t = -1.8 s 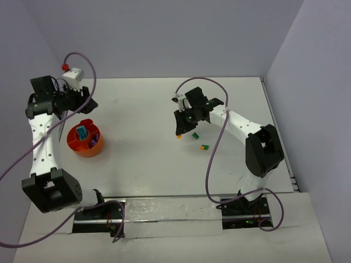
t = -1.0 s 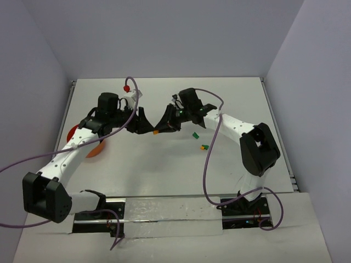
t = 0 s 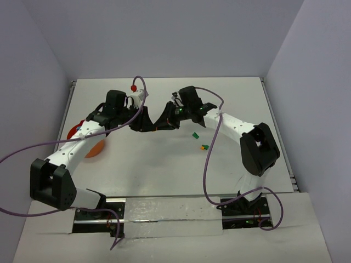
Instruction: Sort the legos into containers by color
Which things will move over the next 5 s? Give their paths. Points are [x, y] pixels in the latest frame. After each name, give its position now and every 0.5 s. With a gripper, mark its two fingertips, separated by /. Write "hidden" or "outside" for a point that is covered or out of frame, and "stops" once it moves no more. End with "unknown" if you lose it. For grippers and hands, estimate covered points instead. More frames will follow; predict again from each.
orange lego brick: [155, 129] [153, 127] [122, 127] hidden hidden hidden hidden hidden hidden hidden [83, 149]
robot's left gripper: [152, 127]/[156, 128] [153, 129]/[154, 129] [118, 131]/[118, 131] [91, 145]/[92, 146] [74, 145]/[74, 146] [74, 143]/[74, 143] [73, 141]/[73, 141] [74, 143]/[74, 143] [74, 146]/[75, 147] [76, 140]/[77, 145] [102, 114]/[104, 123]
robot's right gripper: [154, 126]/[156, 128] [149, 122]/[159, 129] [153, 115]/[165, 120] [164, 120]/[177, 120] [167, 121]/[179, 120] [167, 121]/[180, 121] [168, 121]/[181, 121] [168, 121]/[180, 121] [168, 121]/[180, 121] [169, 123]/[181, 122] [202, 137]/[209, 134]

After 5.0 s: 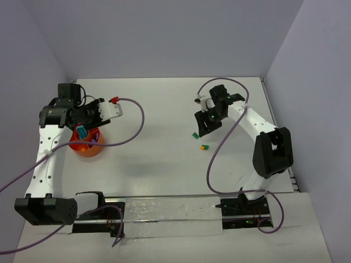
orange lego brick: [202, 147] [202, 147] [202, 147] [202, 147] [200, 144] [175, 122] [154, 124] [153, 122] hidden hidden hidden
green lego brick: [205, 147] [205, 147] hidden hidden hidden [177, 121] [156, 123] [156, 121] [157, 119] [159, 117] [161, 114]
robot's left gripper: [98, 113]/[101, 122] [125, 123]/[127, 132] [128, 123]/[131, 133] [129, 122]/[132, 132] [131, 123]/[135, 131] [136, 123]/[148, 125] [143, 119]/[151, 117] [148, 119]/[153, 117] [150, 120]/[155, 118] [153, 120]/[153, 120] [140, 123]/[141, 122]
robot's right gripper: [200, 136]/[207, 133] [212, 143]/[216, 139] [207, 150]/[212, 145] [206, 151]/[210, 146] [206, 149]/[208, 147] [177, 126]/[179, 125] [157, 128]/[160, 126] [157, 126]/[159, 125] [156, 126]/[158, 124] [156, 125]/[158, 123] [161, 120]/[164, 119]

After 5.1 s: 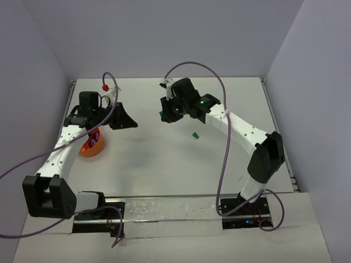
green lego brick: [161, 114] [160, 117] [160, 121] [159, 122] [158, 122] [154, 128] [144, 142] [144, 137] [144, 132] stops
robot's left gripper: [136, 124]/[137, 124] [93, 137]/[95, 138] [83, 146]/[84, 146] [79, 144]/[81, 144] [76, 143]/[83, 144] [81, 131]/[90, 134] [122, 136]/[125, 145] [132, 137]/[134, 146] [136, 137]/[139, 142] [134, 129]/[138, 130] [132, 129]/[138, 128]
robot's right gripper: [162, 119]/[165, 118] [162, 124]/[165, 122] [161, 126]/[163, 124] [160, 126]/[163, 125] [160, 127]/[162, 125] [156, 132]/[158, 131] [146, 146]/[146, 145] [143, 146]/[143, 145] [143, 140]/[144, 138] [144, 139]/[146, 136] [143, 136]/[145, 133]

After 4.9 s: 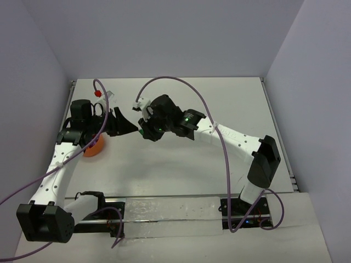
green lego brick: [141, 132] [140, 134] hidden hidden [116, 127] [84, 129] [64, 135] [63, 136] [67, 135] [70, 134] hidden
robot's left gripper: [133, 128]/[138, 128] [133, 130]/[139, 129] [137, 133]/[141, 132] [140, 133]/[140, 133] [126, 129]/[127, 129] [80, 125]/[81, 125] [59, 133]/[60, 133] [62, 139]/[63, 139] [67, 135]/[68, 135] [69, 131]/[70, 131] [67, 130]/[73, 130]
robot's right gripper: [144, 136]/[146, 134] [143, 139]/[145, 136] [142, 138]/[144, 135] [142, 138]/[144, 135] [141, 144]/[150, 130] [163, 138]/[175, 127] [169, 136]/[181, 125] stops

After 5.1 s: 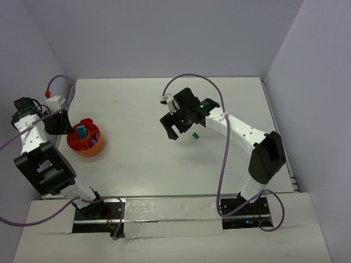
green lego brick: [196, 135] [196, 135] [196, 135] [193, 134] [175, 127] [164, 116] [164, 115] [164, 114] [164, 114] [163, 114] [159, 121]
robot's left gripper: [67, 130]/[74, 130] [57, 99]/[67, 101] [83, 96]/[91, 99] [85, 98]/[94, 101] [115, 112]/[122, 113] [148, 116]/[154, 118] [159, 114]/[165, 115] [163, 113]/[166, 114] [160, 115]/[164, 116] [162, 116]/[162, 116] [156, 123]/[156, 123]
robot's right gripper: [170, 137]/[182, 126] [188, 135]/[199, 128] [195, 138]/[202, 133] [193, 134]/[195, 133] [172, 120]/[174, 120] [164, 113]/[166, 115] [163, 111]/[165, 114] [163, 112]/[164, 115] [163, 112]/[164, 115] [162, 112]/[163, 115] [158, 105]/[164, 120]

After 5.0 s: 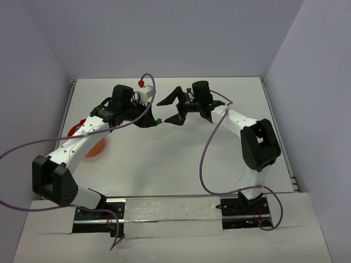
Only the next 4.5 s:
green lego brick: [159, 121] [94, 121] [68, 130] [67, 134] [64, 131] [67, 131] [70, 133] hidden hidden hidden
robot's left gripper: [156, 123]/[156, 123] [90, 123]/[91, 123] [66, 133]/[66, 133] [65, 137]/[65, 137] [63, 133]/[64, 133] [66, 133]/[66, 133] [70, 135]/[71, 135] [68, 136]/[73, 134] [60, 106]/[78, 107] [124, 98]/[139, 104]
robot's right gripper: [158, 105]/[164, 120] [164, 102]/[175, 111] [165, 105]/[177, 112] [164, 106]/[176, 114] [163, 108]/[176, 116] [164, 109]/[176, 117] [164, 109]/[176, 117] [164, 109]/[176, 117] [169, 109]/[183, 114] [200, 105]/[218, 103]

